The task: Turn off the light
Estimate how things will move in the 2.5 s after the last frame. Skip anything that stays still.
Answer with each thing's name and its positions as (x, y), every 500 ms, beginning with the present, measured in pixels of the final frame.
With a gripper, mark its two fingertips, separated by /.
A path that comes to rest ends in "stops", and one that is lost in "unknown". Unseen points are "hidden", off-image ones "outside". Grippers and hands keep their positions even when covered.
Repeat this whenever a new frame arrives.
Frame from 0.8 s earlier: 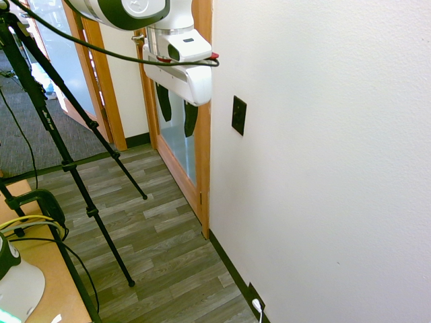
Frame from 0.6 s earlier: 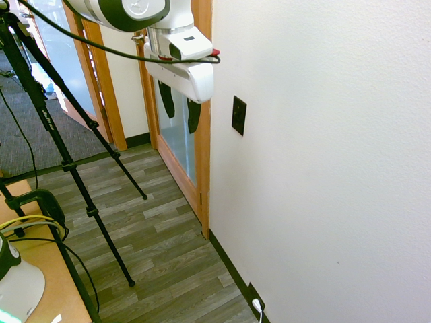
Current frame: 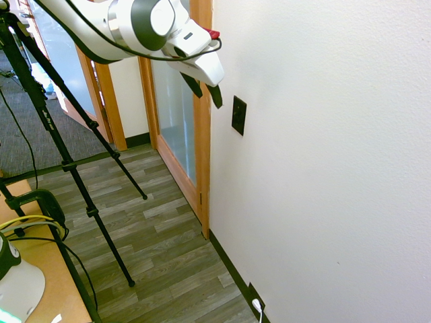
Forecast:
gripper: (219, 105)/(202, 96) (231, 110)/(215, 102) (239, 110)/(223, 102) (239, 108)/(230, 103) (237, 107)/(235, 105) (234, 112)/(234, 112)

